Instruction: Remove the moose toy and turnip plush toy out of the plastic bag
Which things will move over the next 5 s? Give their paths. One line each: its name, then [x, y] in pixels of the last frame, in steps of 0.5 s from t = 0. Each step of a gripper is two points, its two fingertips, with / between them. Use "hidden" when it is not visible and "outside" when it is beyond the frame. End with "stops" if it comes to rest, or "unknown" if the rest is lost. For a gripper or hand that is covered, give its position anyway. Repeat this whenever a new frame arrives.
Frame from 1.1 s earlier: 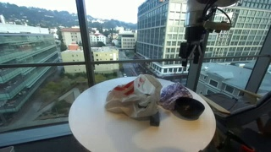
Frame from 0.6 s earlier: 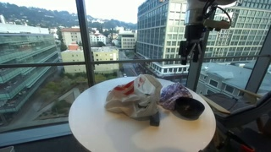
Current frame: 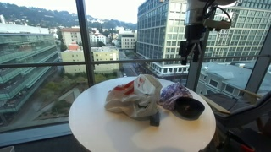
gripper: [195, 62]/[185, 65] [196, 69]/[185, 71] [189, 75]/[179, 78] [181, 83]/[171, 86] [173, 87]/[164, 89] [162, 90]/[152, 92] [153, 95]/[142, 96] [152, 103]/[141, 105] [150, 105]/[143, 107] [148, 103]/[146, 104] [162, 96]/[160, 97]

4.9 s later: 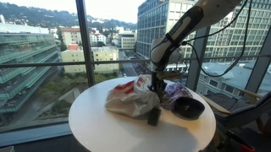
brown moose plush toy: [158, 100] [158, 87] [154, 72] [142, 66] [132, 77] [134, 102] [140, 120] [142, 120] [142, 117] stops
red turnip plush with green leaves: hidden [150, 95] [147, 82] [132, 78] [122, 89] [127, 116] [135, 134] [137, 133] stops
gripper: [158, 98]/[156, 98] [162, 89]/[160, 89] [157, 73]/[155, 73] [143, 65]/[141, 65] [133, 79]/[132, 79] [138, 107]/[137, 108] [146, 129]/[145, 130] [146, 122]/[145, 122] [146, 116]/[144, 118] [148, 99]/[142, 103] [161, 89]/[153, 93]

